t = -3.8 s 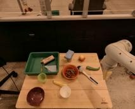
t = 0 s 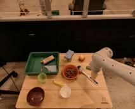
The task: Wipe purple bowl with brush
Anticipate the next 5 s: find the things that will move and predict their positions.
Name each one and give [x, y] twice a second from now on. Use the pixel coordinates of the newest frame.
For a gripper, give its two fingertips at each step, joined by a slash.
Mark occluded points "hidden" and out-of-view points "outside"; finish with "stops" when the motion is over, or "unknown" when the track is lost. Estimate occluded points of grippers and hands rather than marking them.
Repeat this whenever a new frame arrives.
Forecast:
white dish brush with black bristles: [87, 75] [87, 75] [87, 75] [87, 75] [87, 76] [87, 76] [87, 77] [86, 78] stops
orange bowl with dark contents: [70, 72] [70, 72] [70, 72] [70, 72] [70, 72] [69, 73] [69, 73] [68, 73] stops
robot's right gripper: [92, 79]/[89, 65] [91, 80]/[87, 66] [89, 81]/[86, 68] [89, 83]/[85, 70] [89, 84]/[85, 72] [89, 84]/[86, 74] [88, 82]/[86, 76] [87, 79]/[87, 78] [87, 79]/[87, 78] [86, 78]/[86, 77] [84, 78]/[83, 75]

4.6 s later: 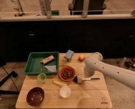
robot's right gripper: [86, 77]/[85, 77] [85, 79]/[83, 74] [87, 83]/[83, 70] [88, 84]/[84, 71] [90, 86]/[86, 73] [92, 86]/[88, 73] [91, 86]/[87, 74] [91, 86]/[87, 74] [90, 86]/[87, 76] [89, 82]/[88, 79] [89, 81]/[89, 81]

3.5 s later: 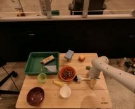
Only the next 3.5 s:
white dish brush with black bristles: [86, 79] [86, 79] [86, 80] [87, 80] [87, 80] [88, 79] [89, 78] [90, 77]
robot's right gripper: [91, 86]/[87, 74] [90, 86]/[87, 76] [89, 82]/[88, 79] [89, 81]/[89, 81] [89, 80]/[89, 79] [90, 79]/[89, 78] [91, 78]/[90, 77] [92, 76]/[92, 75]

